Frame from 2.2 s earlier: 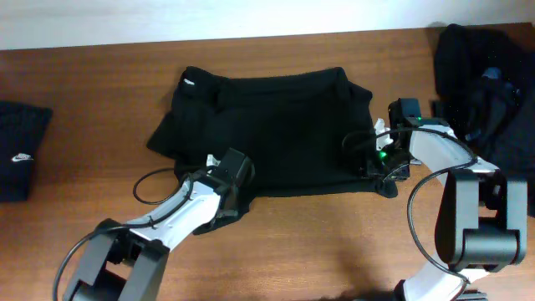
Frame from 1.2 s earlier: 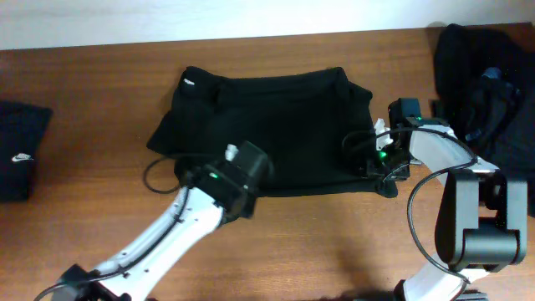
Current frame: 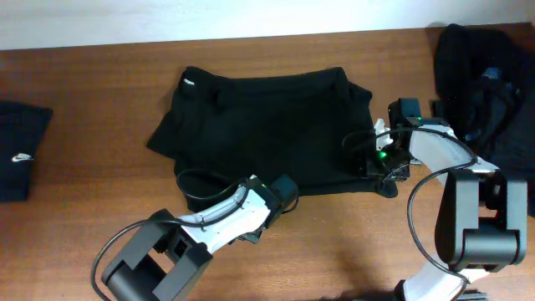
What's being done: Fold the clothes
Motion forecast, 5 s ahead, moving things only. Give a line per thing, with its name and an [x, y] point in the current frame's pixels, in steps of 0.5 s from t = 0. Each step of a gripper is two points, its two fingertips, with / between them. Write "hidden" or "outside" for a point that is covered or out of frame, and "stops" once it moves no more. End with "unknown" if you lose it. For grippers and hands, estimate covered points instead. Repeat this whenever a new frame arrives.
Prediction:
black t-shirt: [263, 140] [263, 140] [263, 140] [263, 140] [263, 140] [263, 140] [264, 143] [265, 148] [267, 153] stops
robot's left gripper: [226, 224]/[231, 226] [224, 219]/[229, 221] [219, 208]/[239, 216] [221, 204]/[241, 212] [225, 205]/[239, 212] [233, 212]/[233, 212] [225, 228]/[225, 228] [237, 241]/[239, 242] [226, 228]/[254, 246] [222, 176]/[226, 176] [200, 167]/[201, 166]
robot's right gripper: [359, 175]/[381, 177] [359, 175]/[381, 177] [359, 175]/[381, 177] [359, 175]/[381, 177] [359, 175]/[381, 178] [359, 176]/[381, 178] [359, 176]/[381, 178] [359, 176]/[381, 178] [359, 176]/[381, 178] [362, 158]/[386, 160] [375, 167]/[375, 167]

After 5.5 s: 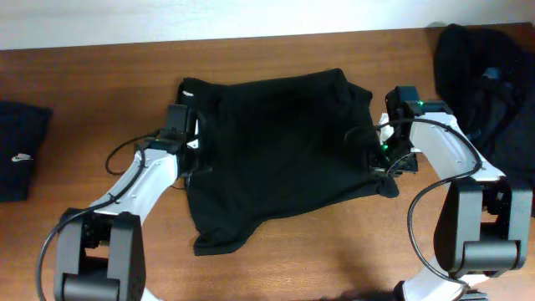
robot's left gripper: [198, 163]/[200, 163] [202, 160]/[204, 160] [202, 161]/[204, 160] [198, 160]/[200, 160] [185, 159]/[192, 158] [181, 159]/[189, 157] [186, 171]/[194, 170] [174, 194]/[176, 193] [157, 170]/[173, 165] [153, 115]/[179, 108] [187, 117]/[211, 115]
robot's right gripper: [380, 175]/[380, 175] [386, 186]/[386, 186] [384, 192]/[384, 192] [401, 205]/[401, 205] [393, 161]/[393, 161] [375, 172]/[375, 172] [373, 179]/[373, 179] [374, 183]/[374, 183] [378, 170]/[379, 170] [366, 106]/[366, 106] [352, 96]/[355, 96]

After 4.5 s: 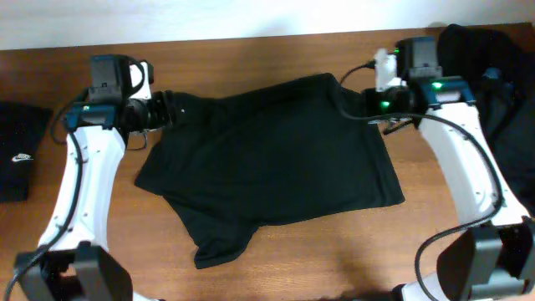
robot's left gripper: [153, 115]/[179, 108] [187, 117]/[211, 115] [199, 106]/[223, 103] [210, 107]/[231, 111] [206, 103]/[224, 111] [206, 102]/[224, 111] [212, 105]/[219, 109] [207, 104]/[220, 110] [207, 108]/[219, 115] [209, 108]/[215, 111] [209, 92]/[209, 92]
robot's right gripper: [366, 106]/[366, 106] [352, 96]/[355, 96] [336, 95]/[363, 88] [333, 129]/[359, 125] [320, 146]/[343, 145] [331, 154]/[332, 154] [330, 159]/[331, 159] stops

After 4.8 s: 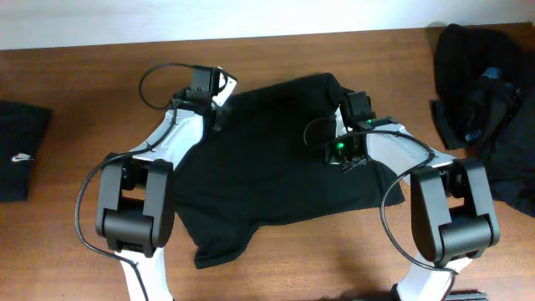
robot's left gripper: [211, 106]/[211, 106] [209, 81]/[209, 81] [202, 61]/[209, 65] [181, 63]/[210, 83] [170, 89]/[194, 101] [175, 99]/[196, 108] [179, 102]/[199, 110] [176, 98]/[192, 105] [179, 101]/[187, 106] [182, 98]/[182, 98] [177, 78]/[177, 78]

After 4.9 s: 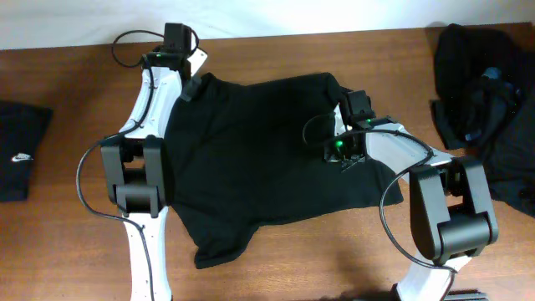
robot's left gripper: [177, 83]/[177, 83] [168, 54]/[186, 64] [174, 80]/[185, 84] [203, 106]/[203, 106] [203, 102]/[203, 102] [202, 104]/[202, 104] [200, 84]/[200, 84] [190, 54]/[190, 54] [180, 72]/[180, 72] [184, 91]/[184, 91] [189, 95]/[189, 95]

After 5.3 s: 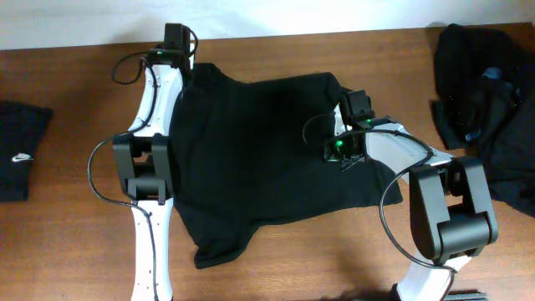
robot's left gripper: [189, 84]/[189, 84] [191, 54]/[199, 54] [160, 61]/[188, 56] [190, 87]/[227, 83] [217, 105]/[253, 106] [214, 111]/[248, 110] stops
robot's right gripper: [328, 155]/[329, 155] [326, 154]/[330, 154] [314, 152]/[332, 153] [315, 111]/[338, 110] [335, 93]/[358, 87] [352, 95]/[369, 91] [339, 97]/[353, 93] [336, 101]/[350, 97] [341, 99]/[345, 98] [358, 70]/[358, 69] [358, 62]/[393, 56]

